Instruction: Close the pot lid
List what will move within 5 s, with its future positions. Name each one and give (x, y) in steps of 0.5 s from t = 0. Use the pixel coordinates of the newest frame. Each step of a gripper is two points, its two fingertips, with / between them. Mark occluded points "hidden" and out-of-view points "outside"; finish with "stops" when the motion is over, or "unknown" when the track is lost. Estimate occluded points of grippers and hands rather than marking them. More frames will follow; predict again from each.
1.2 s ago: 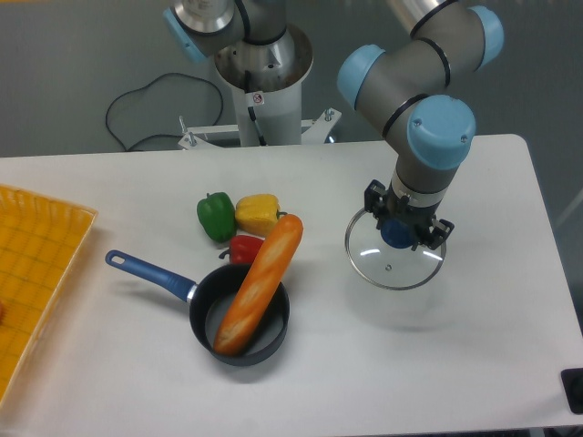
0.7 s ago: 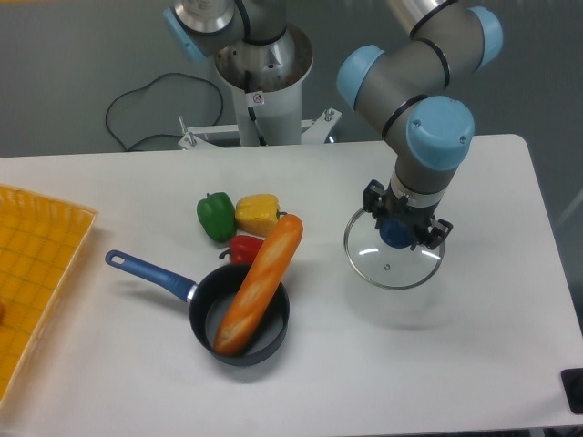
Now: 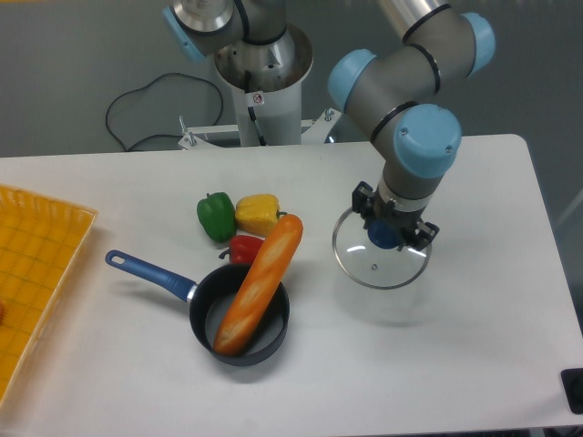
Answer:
glass lid with blue knob: (382, 247) (354, 244) (347, 232) (321, 238) (297, 248) (279, 260) (266, 267) (258, 271) (253, 275) (252, 282) (251, 286)
gripper: (398, 242)/(378, 230) (367, 241)/(346, 228) (360, 226)/(339, 213) (334, 231)/(312, 218) (307, 244)/(286, 230) (289, 260)/(268, 246) (275, 267)/(255, 253) (262, 274)/(243, 260) (260, 277)/(241, 263) (259, 286)/(240, 272) (257, 289)/(238, 274)

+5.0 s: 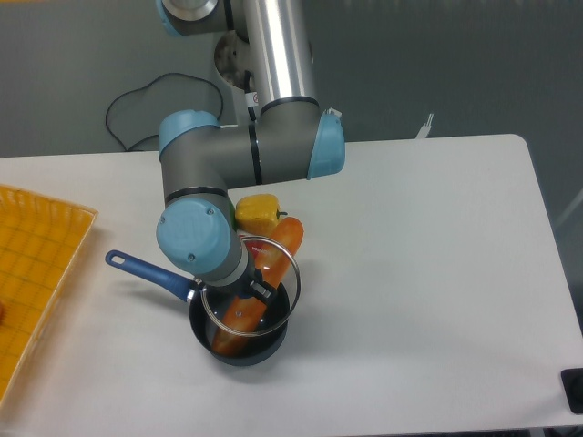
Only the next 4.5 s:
glass lid with blue knob: (251, 286) (252, 292) (249, 295) (246, 298) (243, 302) stops
gripper: (257, 289)/(238, 274) (258, 295)/(239, 281) (255, 302)/(235, 288) (251, 304)/(231, 290) (249, 310)/(225, 292) (254, 315)/(224, 293) (260, 317)/(222, 288) (256, 305)/(216, 275) (276, 261)/(233, 234) (352, 253)/(304, 230)

